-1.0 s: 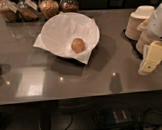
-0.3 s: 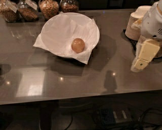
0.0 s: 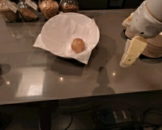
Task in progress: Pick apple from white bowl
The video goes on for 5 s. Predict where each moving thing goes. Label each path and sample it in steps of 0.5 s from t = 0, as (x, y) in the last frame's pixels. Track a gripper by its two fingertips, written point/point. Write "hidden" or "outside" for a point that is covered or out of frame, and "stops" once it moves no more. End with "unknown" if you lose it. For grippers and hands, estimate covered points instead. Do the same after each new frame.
robot gripper: (124, 66)/(123, 24) (107, 57)/(109, 20) (88, 48)/(92, 15) (87, 48)/(92, 15) (84, 47)/(89, 18) (80, 45)/(85, 22) (78, 45)/(82, 27) (76, 48)/(80, 32) (75, 50)/(79, 34) (75, 52)/(79, 36) (76, 53)/(79, 37)

